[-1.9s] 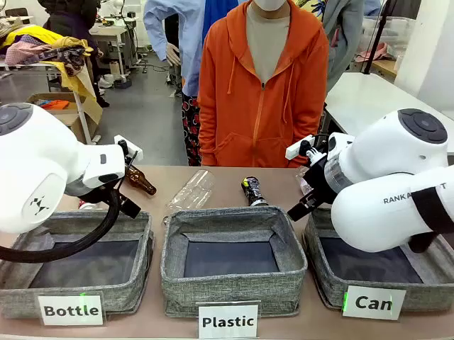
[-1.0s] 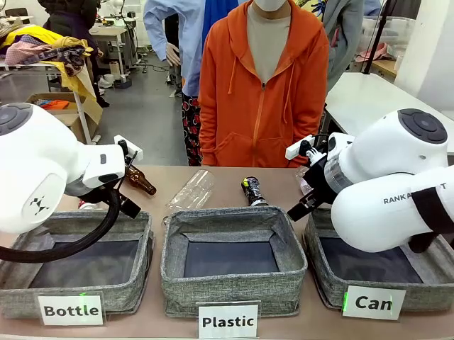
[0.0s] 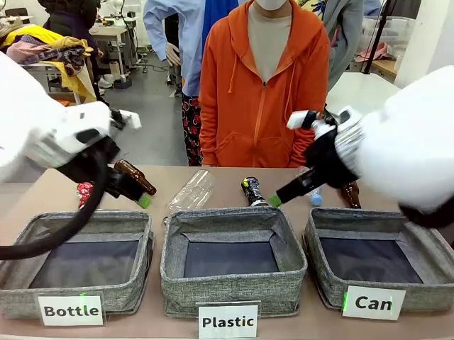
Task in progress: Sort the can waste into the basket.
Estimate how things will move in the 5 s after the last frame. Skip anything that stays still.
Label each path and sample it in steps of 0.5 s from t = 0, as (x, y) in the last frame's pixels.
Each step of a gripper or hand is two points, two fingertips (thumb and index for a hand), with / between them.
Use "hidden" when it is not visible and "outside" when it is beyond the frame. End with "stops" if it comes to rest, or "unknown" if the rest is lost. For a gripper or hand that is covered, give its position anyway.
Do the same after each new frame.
brown glass bottle: (348, 188) (348, 188) (348, 188) (348, 188) (348, 188) (341, 183) (305, 158) (268, 137) (208, 142) (128, 210) (116, 237)
hand on the left: outside outside outside outside (222, 174)/(217, 180) (231, 167)/(226, 175) (257, 143)/(246, 155) (275, 125)/(258, 140) (217, 129)/(201, 148) (145, 188)/(125, 193) (135, 181)/(123, 186)
hand on the right: outside outside outside (283, 157)/(286, 160) (321, 153)/(330, 157) (328, 174)/(345, 177) (305, 147)/(311, 157) (277, 124)/(276, 137) (258, 123)/(253, 131) (262, 127)/(262, 139) (261, 128)/(262, 141)
robot's left gripper: (147, 205)/(123, 194) (60, 172)/(56, 191) outside outside outside outside (62, 179)/(31, 197) (89, 187)/(52, 194) (90, 188)/(54, 195) (70, 185)/(34, 194) outside
robot's right gripper: (297, 191)/(273, 203) (343, 148)/(349, 132) (432, 183)/outside (431, 211)/(452, 185) (435, 209)/outside stops

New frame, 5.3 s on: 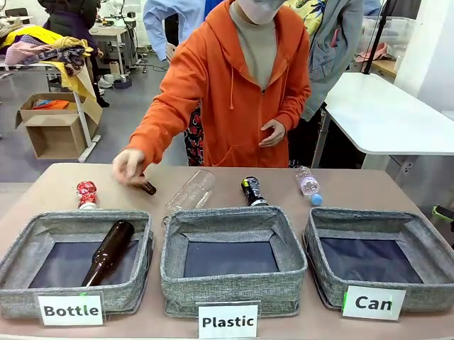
crushed red can: (87, 196) (87, 196) (87, 196) (87, 196) (87, 196) (87, 196) (87, 196) (85, 196) (72, 184) (58, 171) (14, 211)
small plastic bottle with blue cap: (309, 185) (309, 185) (309, 185) (309, 185) (309, 185) (309, 185) (309, 185) (309, 185) (279, 193) (249, 201) (233, 235)
hand on the left: (130, 177)/(122, 182) (203, 159)/(197, 166) (226, 168)/(222, 176) outside outside (221, 173)/(216, 179) (225, 172)/(220, 179) (226, 170)/(221, 177) (227, 168)/(224, 175) (229, 166)/(227, 173) (235, 163)/(235, 171)
hand on the right: (261, 129)/(262, 142) (270, 132)/(266, 144) (271, 131)/(265, 142) (265, 129)/(259, 140) (260, 129)/(253, 140) (262, 131)/(257, 140) (288, 140)/(285, 146) (294, 173)/(309, 176) (277, 177)/(287, 188) (261, 182)/(265, 199) (245, 204)/(250, 226)
robot's left gripper: outside outside (38, 176)/(8, 185) (88, 195)/(52, 203) (98, 190)/(65, 199) (100, 193)/(68, 204) (96, 203)/(81, 208) (89, 202)/(86, 203) (95, 189)/(81, 195) (80, 162)/(65, 167) (23, 223)/(16, 218)

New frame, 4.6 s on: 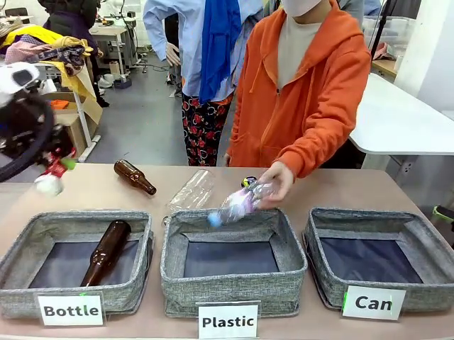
crushed red can: (55, 169) (18, 211) (39, 209) (156, 215) (297, 223) (382, 229) (383, 244) (373, 268) (362, 273) stops
small plastic bottle with blue cap: (243, 203) (236, 240) (247, 267) (249, 273) stops
hand on the left: (229, 166)/(228, 173) (234, 164)/(233, 172) (229, 168)/(227, 174) outside outside outside outside outside (195, 141)/(182, 151) (167, 154)/(147, 158) (146, 171)/(121, 174)
hand on the right: (258, 183)/(260, 201) (249, 197)/(253, 217) (267, 161)/(264, 173) outside outside outside outside outside outside outside outside
robot's left gripper: (73, 168)/(57, 172) (19, 228)/(15, 221) (35, 222)/(30, 216) (201, 204)/(198, 192) (364, 224)/(359, 207) (394, 248)/(388, 229) (402, 252)/(391, 220) (401, 247)/(390, 213) (368, 221)/(352, 189) (264, 165)/(247, 150) (89, 170)/(81, 168)
robot's right gripper: (435, 209)/outside (435, 209)/outside (435, 209)/outside outside outside outside outside outside outside outside (434, 190)/(447, 157)

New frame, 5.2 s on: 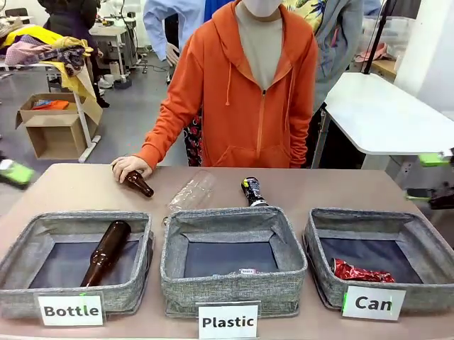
brown glass bottle: (106, 254) (106, 254) (106, 254) (106, 254) (106, 254) (113, 255) (118, 255) stops
brown glass bottle: (134, 180) (133, 177) (129, 153) (78, 223) (69, 256) (85, 259) (89, 259) stops
hand on the left: (143, 176)/(119, 181) (148, 172)/(124, 175) (131, 142)/(128, 165) (98, 204)/(67, 218) (88, 241)/(55, 252) (131, 170)/(122, 172) (197, 164)/(191, 165) (215, 171)/(212, 177) outside outside (206, 167)/(200, 174)
robot's left gripper: (28, 179)/(29, 186) outside outside outside outside outside (9, 182)/(28, 194) outside/(8, 190) stops
robot's right gripper: (405, 194)/(418, 160) (384, 196)/(400, 160) (387, 195)/(403, 159) (387, 195)/(403, 159) (387, 195)/(403, 159) (387, 195)/(403, 159) (387, 195)/(403, 159) (387, 195)/(403, 159) (384, 201)/(388, 168) (329, 196)/(302, 177) (299, 191)/(265, 185)

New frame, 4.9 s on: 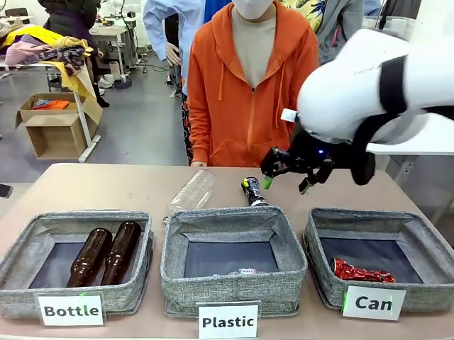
large clear plastic bottle: (190, 195) (190, 195) (190, 195) (187, 190) (202, 206) (222, 229) (228, 245) stops
hand on the left: (205, 171)/(199, 178) (211, 153)/(203, 158) (212, 182)/(183, 186) (209, 185)/(175, 184) (222, 202)/(195, 204) (239, 224)/(221, 230) (233, 203)/(226, 207) (225, 152)/(219, 149) outside outside outside
robot's right gripper: (299, 193)/(266, 186) (302, 188)/(268, 183) (320, 179)/(289, 165) (409, 210)/(383, 182) (397, 222)/(376, 194) (376, 219)/(350, 197) (364, 216)/(335, 196) (317, 194)/(285, 185) (278, 180)/(247, 183) (265, 190)/(237, 192) (264, 199)/(245, 200)

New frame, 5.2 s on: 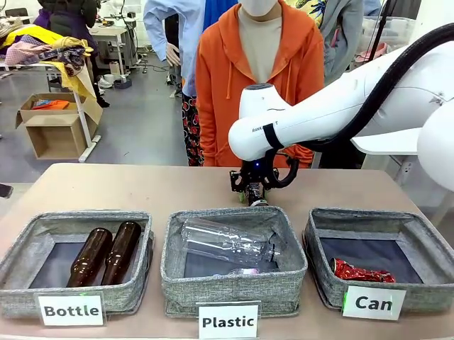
crushed black can: (255, 193) (257, 188) (259, 182) (308, 179) (378, 223) (394, 221) (387, 240) (386, 265) stops
robot's right gripper: (255, 201)/(250, 201) (258, 201)/(247, 202) (260, 190)/(249, 190) (305, 174)/(292, 177) (370, 227)/(364, 235) (391, 228)/(393, 240) (386, 213)/(391, 242) (388, 216)/(392, 245) (374, 233)/(370, 251) (368, 222)/(383, 210) (359, 208)/(380, 183)

